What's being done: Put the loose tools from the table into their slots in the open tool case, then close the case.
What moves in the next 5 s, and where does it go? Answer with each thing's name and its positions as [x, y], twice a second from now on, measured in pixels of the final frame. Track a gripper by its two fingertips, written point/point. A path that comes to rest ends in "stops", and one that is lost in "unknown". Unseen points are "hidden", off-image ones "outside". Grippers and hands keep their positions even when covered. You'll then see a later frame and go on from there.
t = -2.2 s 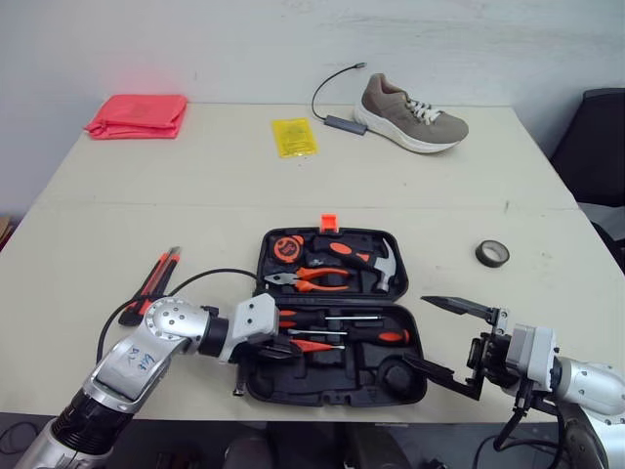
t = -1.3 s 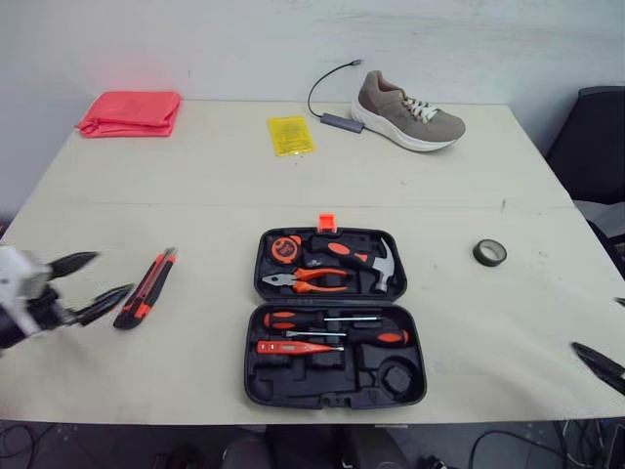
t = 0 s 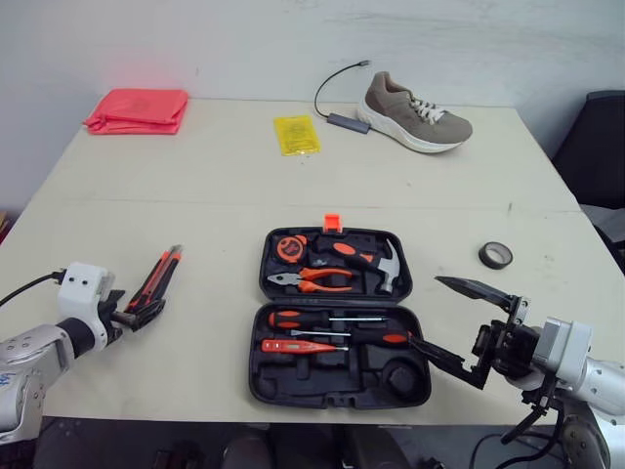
orange and black utility knife: [152, 284] [153, 283] [209, 269] [304, 343] [319, 379] stops
left gripper: [125, 291]/[165, 301] [145, 286]/[166, 293] [202, 266]/[216, 288] [293, 334]/[297, 367] [292, 375]/[300, 396] [299, 372]/[309, 393] [330, 332]/[323, 393] [326, 364]/[324, 370] [326, 371]/[325, 378] [324, 369]/[322, 376] [326, 365]/[323, 371]
right gripper: [434, 278]/[406, 337] [428, 285]/[403, 347] [441, 283]/[415, 342] [443, 301]/[424, 363] [447, 327]/[434, 391] [449, 324]/[434, 388] [449, 323]/[433, 386] [447, 322]/[431, 384] [450, 326]/[433, 388] [450, 324]/[433, 385] [458, 320]/[436, 378]

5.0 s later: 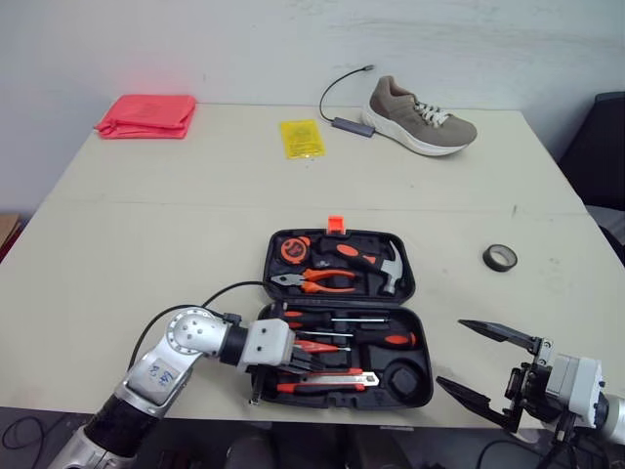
black tape roll: [501, 258] [501, 258] [499, 257] [493, 253] [493, 253] [489, 248] [487, 244] [485, 253] [430, 266] [395, 335] [397, 370]
black tool case: [341, 319] [341, 319] [340, 319] [336, 319] [336, 319] [332, 318] stops
left gripper: [326, 365]/[323, 371] [197, 311]/[215, 327] [103, 261]/[138, 286] [167, 235]/[196, 269] [288, 245]/[297, 300] [314, 260]/[321, 318] [316, 263]/[326, 322] [320, 266]/[330, 325] [312, 271]/[319, 331] [316, 278]/[321, 336] [323, 290]/[326, 347]
right gripper: [458, 320]/[436, 378] [551, 308]/[535, 362] [623, 292]/[612, 342] [608, 267]/[588, 311] [532, 259]/[512, 302] [505, 252]/[490, 290] [490, 244]/[477, 279] [482, 254]/[478, 265] [429, 273]/[426, 283] [399, 343]/[394, 357] [400, 378]/[395, 394]

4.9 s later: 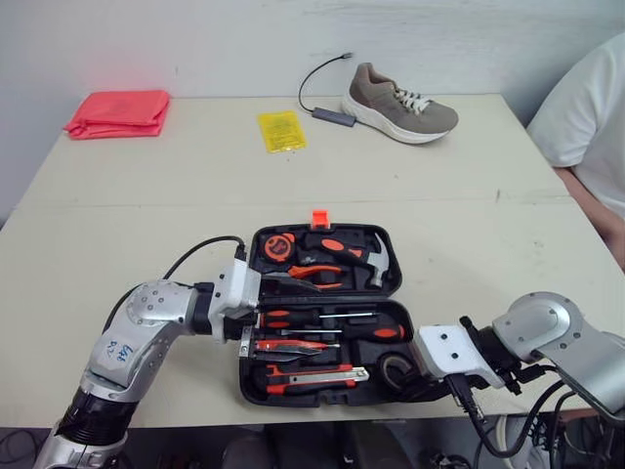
orange and black utility knife: [310, 379] [313, 379] [317, 379] [317, 379] [317, 379] [317, 380] [322, 382] [323, 381] [324, 374] [327, 357] [325, 350]
black tape roll: [396, 370] [398, 367] [405, 371] [405, 372] [404, 373] [404, 376] [409, 379] [411, 379] [411, 374] [410, 360] [407, 354]
black tool case: [329, 316] [331, 316] [337, 317] [337, 317] [337, 317] [337, 318] [342, 319] [344, 319] [345, 313] [349, 300] [347, 294]
left gripper: [323, 290]/[327, 346] [320, 290]/[323, 350] [320, 286]/[322, 348] [313, 284]/[317, 346] [305, 279]/[311, 336] [287, 269]/[297, 319] [256, 281]/[256, 286] [271, 291]/[271, 296] [271, 295]/[271, 300] [281, 282]/[280, 287] [258, 258]/[270, 275]
right gripper: [399, 379]/[394, 395] [401, 375]/[397, 392] [409, 345]/[409, 403] [396, 353]/[403, 386] [390, 364]/[390, 373] [397, 352]/[397, 359] [435, 300]/[435, 303] [411, 299]/[411, 303] [406, 297]/[407, 301] [409, 289]/[410, 293] [448, 261]/[431, 274]

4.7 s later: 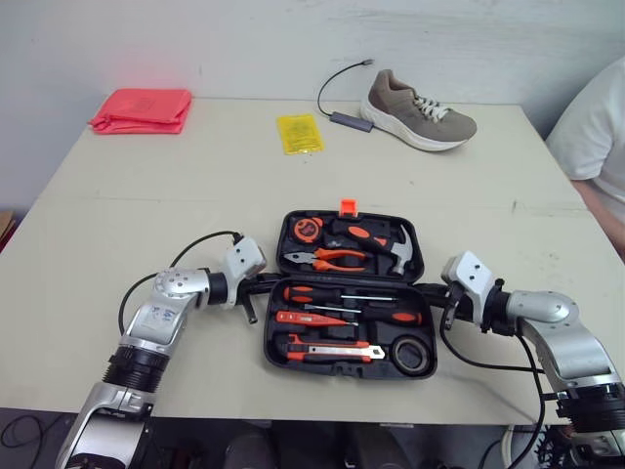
orange and black utility knife: [328, 350] [323, 350] [322, 348] [320, 347] [320, 338] [319, 326] [324, 316] hidden hidden hidden hidden
black tape roll: [410, 355] [405, 353] [404, 351] [402, 349] [403, 341] [404, 331] [400, 323] hidden hidden hidden hidden
black tool case: [351, 295] [345, 293] [342, 292] [340, 290] [341, 282] [343, 271] [352, 253] [351, 272] [351, 290] [350, 304] [348, 299]
left gripper: [285, 277]/[284, 282] [240, 245]/[260, 271] [261, 244]/[276, 254] [281, 248]/[289, 245] [280, 241]/[287, 241] [278, 233]/[284, 235] [276, 215]/[283, 220] [281, 220]/[286, 225] [285, 225]/[288, 230] [288, 232]/[289, 236] [282, 241]/[283, 246]
right gripper: [410, 285]/[411, 290] [473, 244]/[444, 263] [434, 249]/[417, 257] [404, 254]/[397, 259] [405, 250]/[399, 255] [407, 245]/[401, 249] [422, 234]/[416, 238] [419, 284]/[415, 288] [416, 334]/[413, 338] [414, 367]/[413, 372] [420, 337]/[419, 342]

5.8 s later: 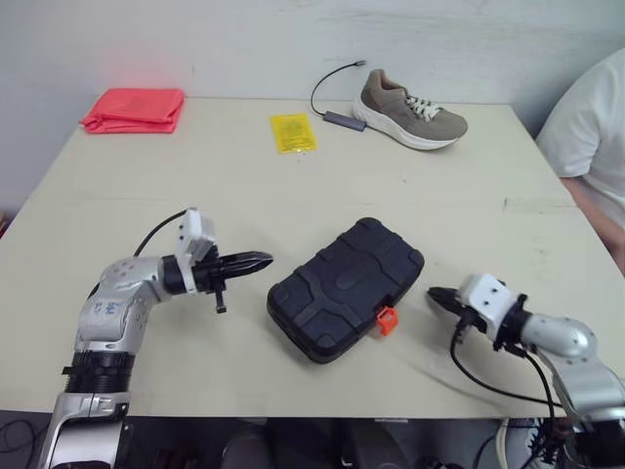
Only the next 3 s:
left gripper: [272, 256]/[272, 261] [307, 264]/[308, 270] [342, 273]/[344, 279] [363, 278]/[366, 284] [363, 279]/[365, 285] [358, 279]/[361, 285] [354, 277]/[356, 282]
right gripper: [429, 289]/[428, 293] [414, 309]/[413, 313] [399, 329]/[398, 334] [386, 335]/[385, 340] [380, 324]/[379, 328] [380, 319]/[379, 323] [387, 304]/[386, 309]

